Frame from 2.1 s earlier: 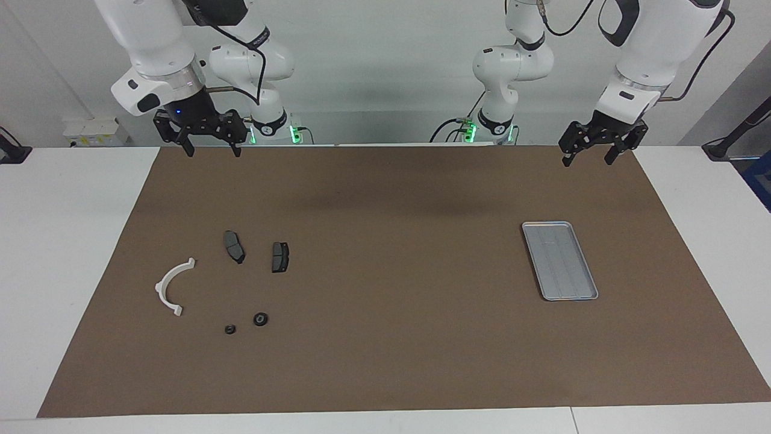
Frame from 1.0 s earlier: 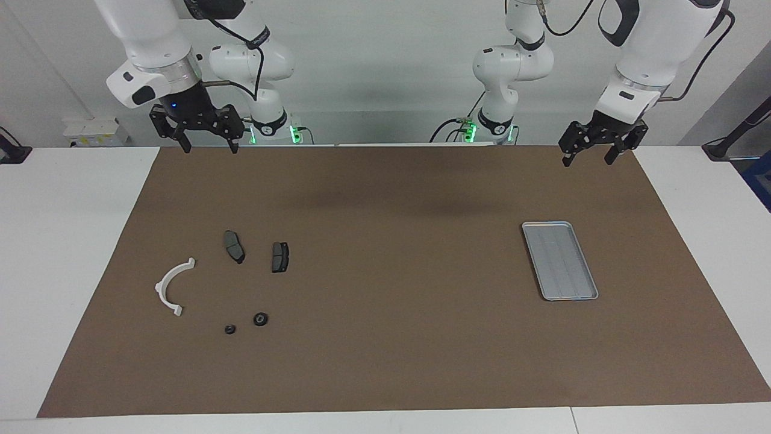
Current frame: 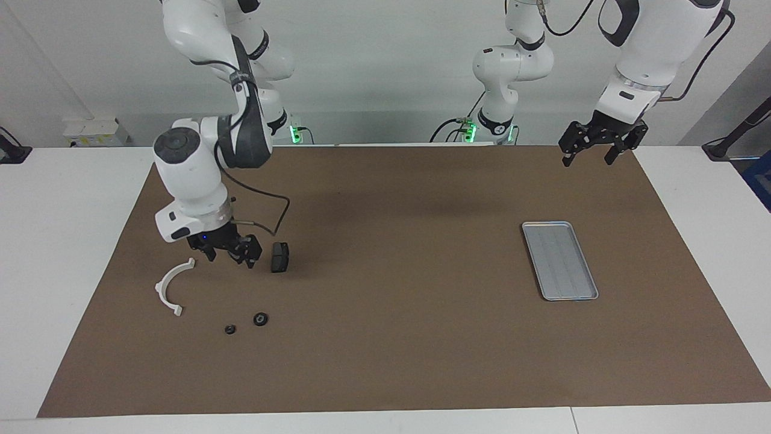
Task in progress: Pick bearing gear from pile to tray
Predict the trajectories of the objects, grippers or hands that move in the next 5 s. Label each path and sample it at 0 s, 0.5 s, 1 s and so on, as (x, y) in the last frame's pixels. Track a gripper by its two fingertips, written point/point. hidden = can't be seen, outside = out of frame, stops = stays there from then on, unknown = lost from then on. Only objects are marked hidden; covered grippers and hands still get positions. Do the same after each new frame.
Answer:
larger black bearing gear: (260, 319) (260, 319) (260, 319) (260, 319) (261, 319) (262, 314) (294, 274) (368, 232) (414, 233) (415, 242) (417, 251)
robot's right gripper: (213, 258)/(249, 265) (235, 300)/(264, 315) (243, 311)/(271, 327) (245, 313)/(271, 328) (251, 317)/(267, 326) (253, 314)/(264, 320) (259, 269)/(272, 274) (368, 224)/(380, 231) (412, 241)/(422, 248) (414, 257)/(423, 264) (409, 255)/(424, 268)

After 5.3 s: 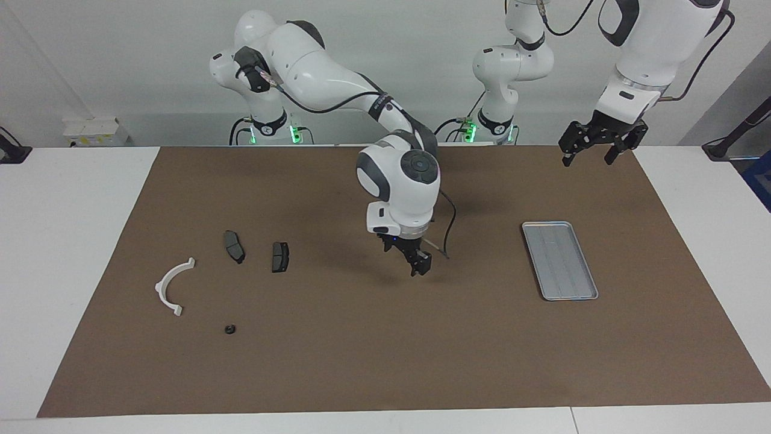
smaller black bearing gear: (230, 329) (230, 329) (230, 329) (230, 329) (230, 329) (233, 330) (238, 328) (242, 324) stops
robot's left gripper: (569, 163)/(608, 161) (569, 163)/(608, 161) (569, 163)/(608, 160) (502, 180)/(537, 175) (440, 219)/(471, 212) (406, 239)/(435, 231) (403, 250)/(431, 242) (407, 256)/(436, 248) (409, 257)/(437, 249) (412, 259)/(433, 253) (420, 260)/(431, 256)
robot's right gripper: (387, 253)/(411, 275) (256, 283)/(290, 300) (208, 314)/(239, 330) (210, 323)/(239, 338) (216, 327)/(243, 340) (225, 332)/(235, 337) (228, 326)/(238, 330) (228, 322)/(238, 327) stops

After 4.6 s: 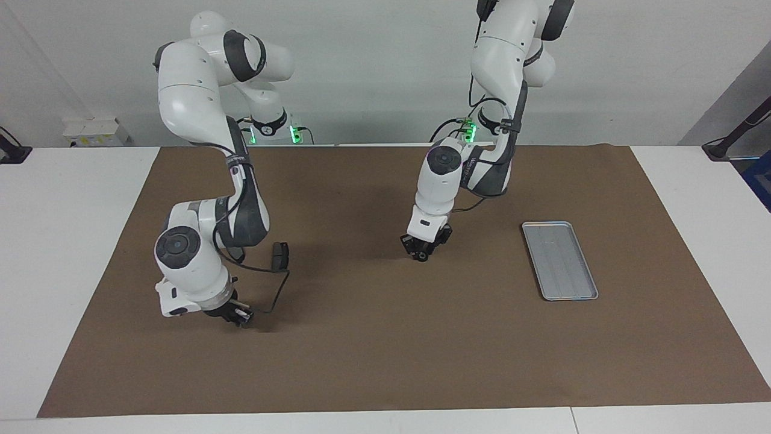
larger black bearing gear: (418, 257) (447, 250) (542, 228) (545, 230) (549, 233) (549, 236) stops
smaller black bearing gear: (243, 322) (245, 315) (282, 292) (381, 258) (425, 254) (428, 262) (421, 264) stops
robot's left gripper: (414, 259)/(429, 255) (435, 259)/(446, 255) (555, 229)/(568, 227) (543, 235)/(555, 234) (549, 236)/(560, 235) (547, 237)/(558, 236) (545, 241)/(556, 240) (544, 229)/(575, 226) (453, 223)/(485, 214) (413, 251)/(441, 240) (407, 265)/(435, 253)
robot's right gripper: (229, 320)/(239, 324) (227, 316)/(237, 321) (261, 288)/(271, 292) (370, 254)/(378, 261) (419, 250)/(428, 256) (417, 262)/(425, 268) (413, 265)/(421, 271) (392, 264)/(414, 282) (322, 269)/(354, 285) (230, 273)/(272, 276) (191, 269)/(236, 264)

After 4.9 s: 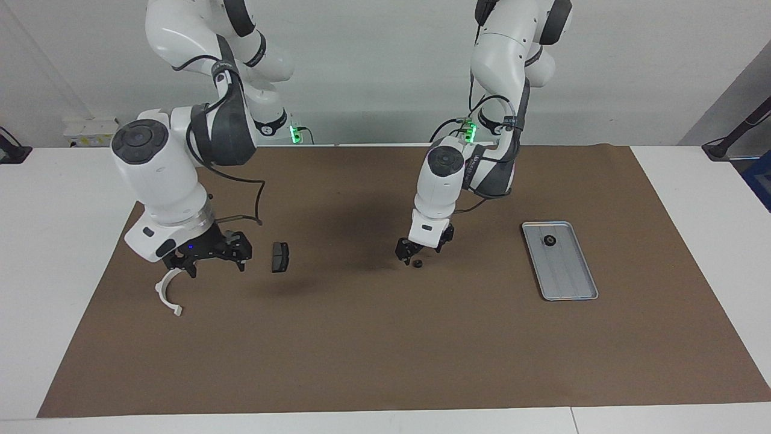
smaller black bearing gear: (418, 263) (418, 263) (418, 263) (437, 261) (538, 242) (558, 248) (557, 257) (558, 262) stops
robot's left gripper: (408, 265)/(436, 253) (404, 265)/(432, 254) (413, 266)/(428, 260) (428, 267)/(435, 263) (551, 237)/(559, 235) (552, 256)/(560, 255) (557, 259)/(564, 258) (558, 266)/(565, 264) (556, 267)/(563, 265) (551, 262)/(574, 257) (572, 203)/(605, 197)
robot's right gripper: (195, 273)/(239, 268) (184, 234)/(229, 231) (185, 175)/(229, 175) (187, 175)/(229, 175) stops

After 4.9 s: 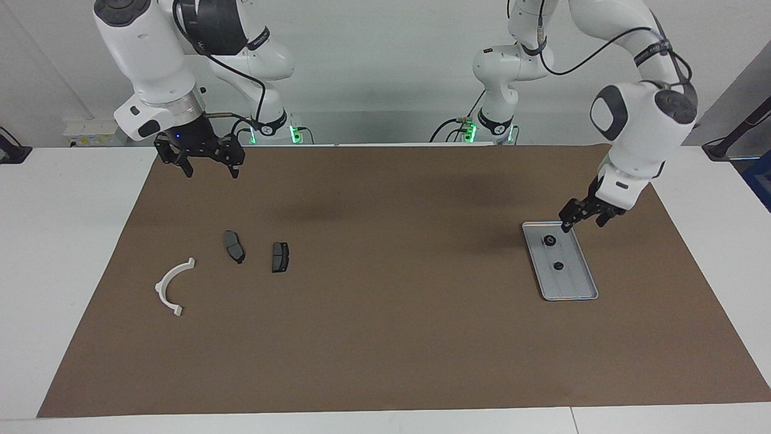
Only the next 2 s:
robot's left gripper: (569, 226)/(601, 220) (577, 163)/(611, 156) (585, 178)/(620, 171) (566, 172)/(602, 167) (566, 169)/(602, 164)

